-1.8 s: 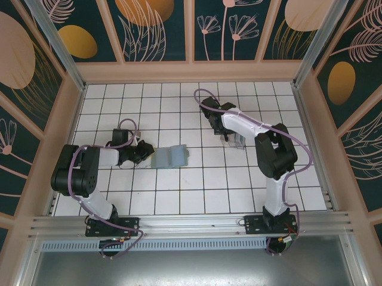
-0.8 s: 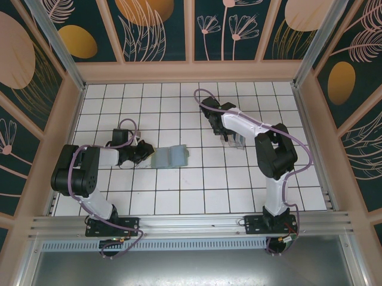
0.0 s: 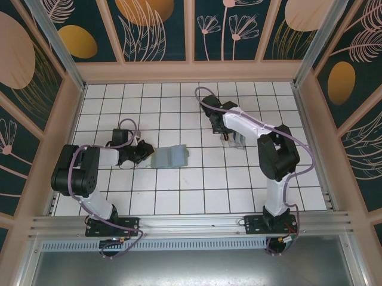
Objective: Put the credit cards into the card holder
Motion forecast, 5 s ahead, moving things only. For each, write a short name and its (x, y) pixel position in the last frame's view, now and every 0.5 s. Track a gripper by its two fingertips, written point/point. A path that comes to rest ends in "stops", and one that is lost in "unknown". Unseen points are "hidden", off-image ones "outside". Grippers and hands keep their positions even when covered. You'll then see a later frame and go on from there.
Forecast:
gold credit card with black stripe: (224, 132) hidden (186, 142) (181, 149) (176, 155) (175, 156) (174, 155) (174, 154) (173, 154) (171, 154) (169, 156)
robot's right gripper: (229, 127)/(229, 127) (222, 123)/(222, 123) (187, 139)/(187, 139) (178, 153)/(178, 153) (177, 155)/(178, 155) (177, 153)/(177, 153) (176, 151)/(176, 151) (177, 151)/(177, 151) (175, 152)/(176, 152) (174, 150)/(174, 150) (171, 155)/(171, 155)

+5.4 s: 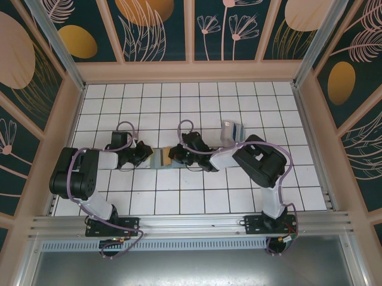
robot's right gripper: (169, 154)/(169, 155) (165, 155)/(166, 155) (166, 154)/(169, 156) (168, 156)/(169, 156) (169, 156)/(170, 156) (176, 155)/(182, 156) (177, 155)/(184, 156) (179, 155)/(187, 156) (181, 156)/(185, 156) (181, 155)/(183, 155) (178, 155)/(183, 155)

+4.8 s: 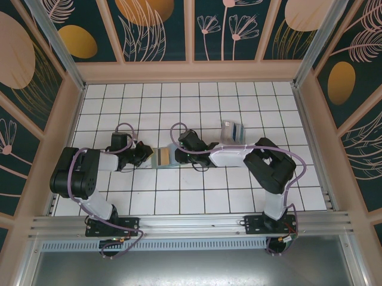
robot's right gripper: (178, 155)/(183, 155) (176, 156)/(183, 155) (176, 154)/(181, 154) (171, 154)/(179, 154) (170, 153)/(179, 153) (172, 153)/(181, 153) (174, 148)/(184, 147) (173, 153)/(183, 153) (171, 156)/(181, 155) (163, 157)/(172, 156) (165, 148)/(173, 148)

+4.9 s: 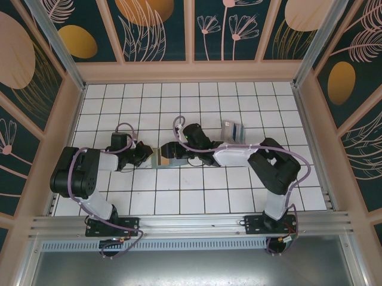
robot's right gripper: (161, 151)/(169, 151) (172, 149)/(182, 149) (174, 156)/(184, 156) (174, 158)/(184, 158) (168, 157)/(177, 157) (168, 150)/(177, 150) (174, 149)/(184, 149) (174, 158)/(184, 158) (172, 158)/(183, 158) (164, 158)/(173, 158) (157, 155)/(165, 155)

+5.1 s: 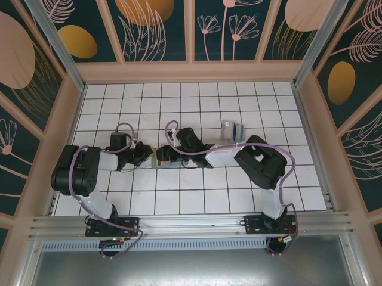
robot's left gripper: (154, 152)/(154, 151) (153, 152)/(155, 150) (150, 150)/(154, 145) (144, 144)/(148, 139) (146, 145)/(150, 141) (147, 145)/(151, 141) (145, 145)/(150, 141) (144, 146)/(149, 141) (146, 146)/(151, 141) (150, 148)/(155, 144) (149, 149)/(157, 147)
robot's right gripper: (157, 155)/(164, 154) (153, 155)/(160, 154) (151, 158)/(158, 157) (152, 153)/(159, 152) (174, 145)/(183, 145) (159, 152)/(169, 150) (168, 150)/(171, 150) (171, 149)/(172, 149) (160, 157)/(168, 156) (182, 139)/(190, 139) (217, 124)/(227, 126)

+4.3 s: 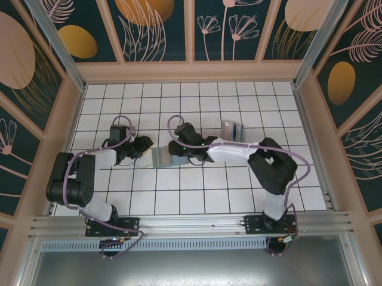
gold credit card with black stripe: (234, 132) (234, 132) (234, 132) (234, 132) (234, 133) (235, 135) (236, 135) (236, 135) hidden (211, 130) (184, 149)
robot's left gripper: (149, 147)/(153, 143) (151, 149)/(158, 146) (146, 150)/(154, 148) (146, 150)/(154, 148) (146, 149)/(154, 147) (147, 150)/(155, 148) (148, 151)/(155, 149) (148, 151)/(155, 149) (148, 151)/(156, 148) (150, 156)/(157, 153) (149, 156)/(155, 154)
robot's right gripper: (172, 148)/(180, 148) (206, 127)/(216, 129) (223, 124)/(234, 125) (230, 127)/(240, 127) (232, 127)/(242, 128) (236, 130)/(242, 130) (237, 129)/(239, 129) (237, 130)/(238, 130) (237, 125)/(238, 125) (212, 126)/(213, 126) (187, 144)/(187, 144)

